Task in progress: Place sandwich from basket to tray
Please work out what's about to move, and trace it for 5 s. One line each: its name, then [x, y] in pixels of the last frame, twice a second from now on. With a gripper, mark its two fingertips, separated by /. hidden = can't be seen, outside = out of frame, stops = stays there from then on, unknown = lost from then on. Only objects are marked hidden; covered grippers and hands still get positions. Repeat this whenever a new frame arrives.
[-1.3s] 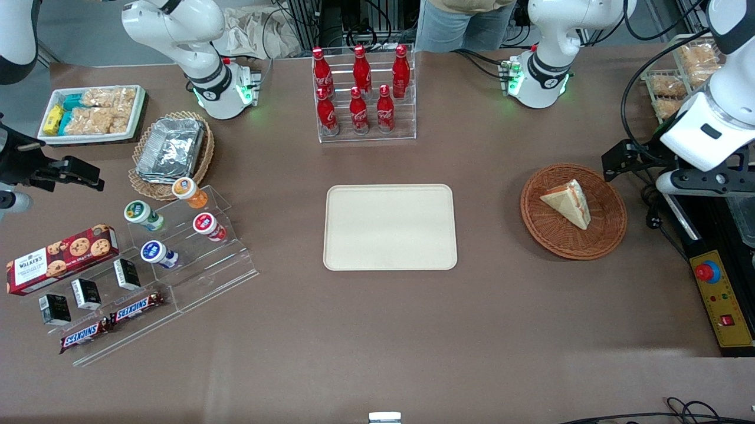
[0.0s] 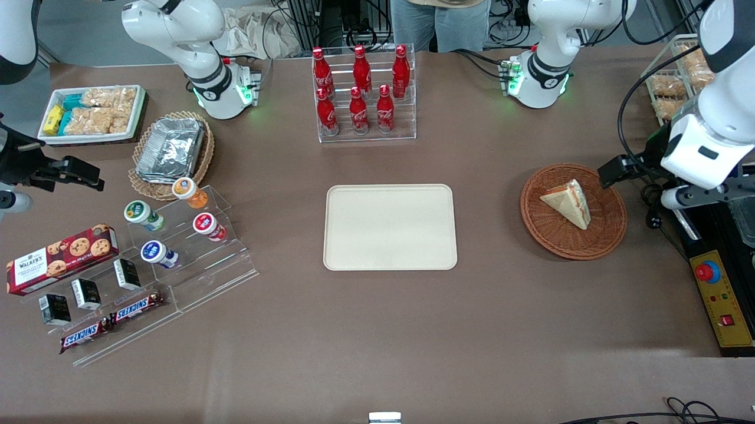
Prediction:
triangular wrapped sandwich: [569, 204] [569, 204] [569, 204] [569, 204] [569, 204] [569, 204] [569, 204] [567, 203] [558, 201] [548, 200] [530, 199]
gripper: [603, 186]/[649, 177] [599, 200]/[637, 179] [587, 197]/[619, 171] [579, 191]/[603, 166] [565, 196]/[585, 172] [557, 198]/[576, 175] [558, 204]/[576, 182] [559, 206]/[574, 186] [564, 204]/[571, 195] [581, 193]/[588, 187] [528, 185]/[538, 183]

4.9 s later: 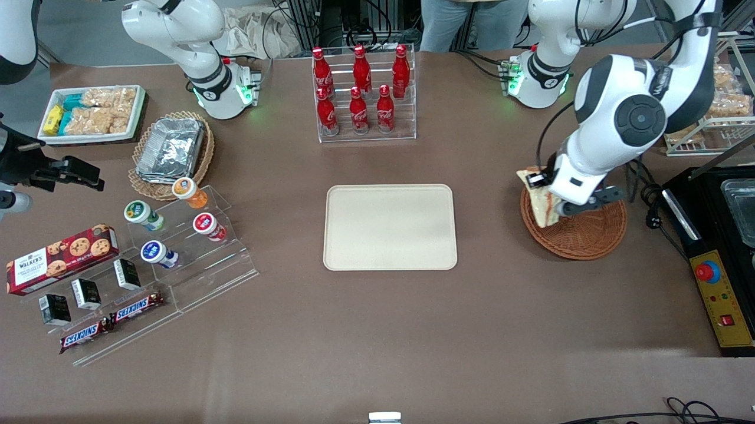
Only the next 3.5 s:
triangular wrapped sandwich: [540, 198] [479, 209] [447, 218] [440, 221] stops
gripper: [538, 185]/[547, 182] [465, 186]/[474, 186] [441, 206]/[450, 206] [436, 211]/[446, 211] [428, 212]/[458, 212] [428, 214]/[458, 213] [431, 213]/[464, 210] [470, 225]/[509, 219]

